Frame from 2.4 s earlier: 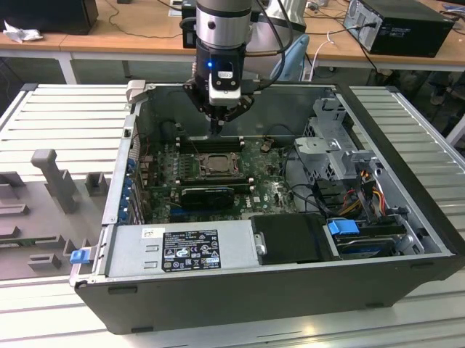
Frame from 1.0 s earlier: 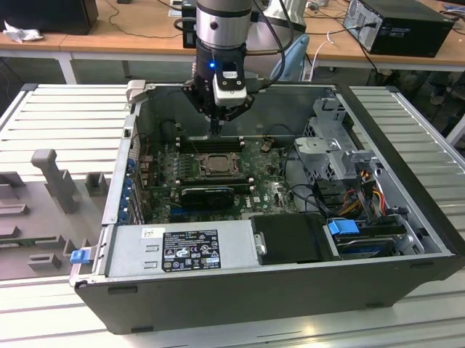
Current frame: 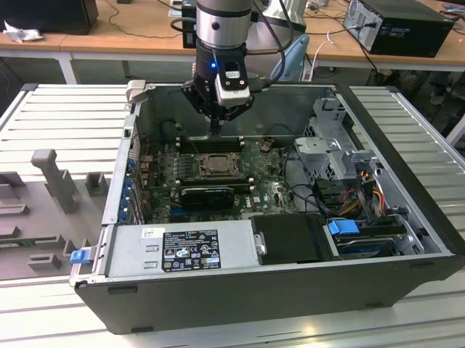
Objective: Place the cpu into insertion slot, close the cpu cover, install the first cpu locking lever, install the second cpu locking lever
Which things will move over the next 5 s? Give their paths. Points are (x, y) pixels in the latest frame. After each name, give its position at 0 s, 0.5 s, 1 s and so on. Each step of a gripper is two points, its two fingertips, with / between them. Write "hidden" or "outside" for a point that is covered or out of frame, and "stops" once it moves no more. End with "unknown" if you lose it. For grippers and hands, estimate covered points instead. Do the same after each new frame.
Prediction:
gripper: (215, 133)/(215, 133) (215, 133)/(215, 133) (215, 133)/(215, 133) (215, 134)/(214, 133) (213, 134)/(213, 134) (211, 134)/(210, 134) (209, 134)/(209, 134) (207, 134)/(207, 134) (201, 135)/(201, 135) (199, 137)/(199, 137) (199, 139)/(198, 139)

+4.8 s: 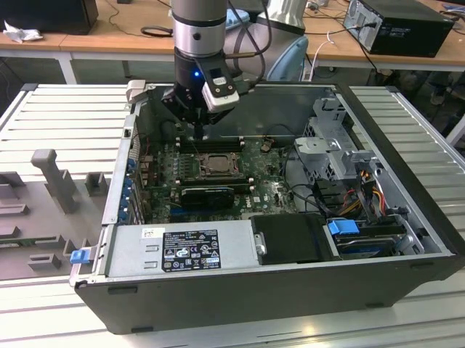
gripper: (199, 138)/(199, 138) (197, 139)/(197, 139) (196, 139)/(195, 139) (193, 139)/(193, 139) (191, 139)/(190, 139) (189, 141)/(188, 141) (182, 142)/(182, 142) (177, 144)/(177, 144) (178, 142)/(177, 142) (178, 138)/(178, 138) (182, 136)/(182, 136)

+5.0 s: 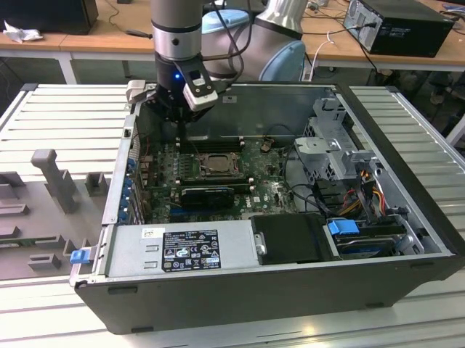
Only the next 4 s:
gripper: (182, 136)/(182, 136) (184, 136)/(184, 136) (186, 136)/(186, 136) (188, 136)/(187, 136) (190, 136)/(190, 136) (191, 136)/(191, 136) (193, 136)/(192, 136) stops

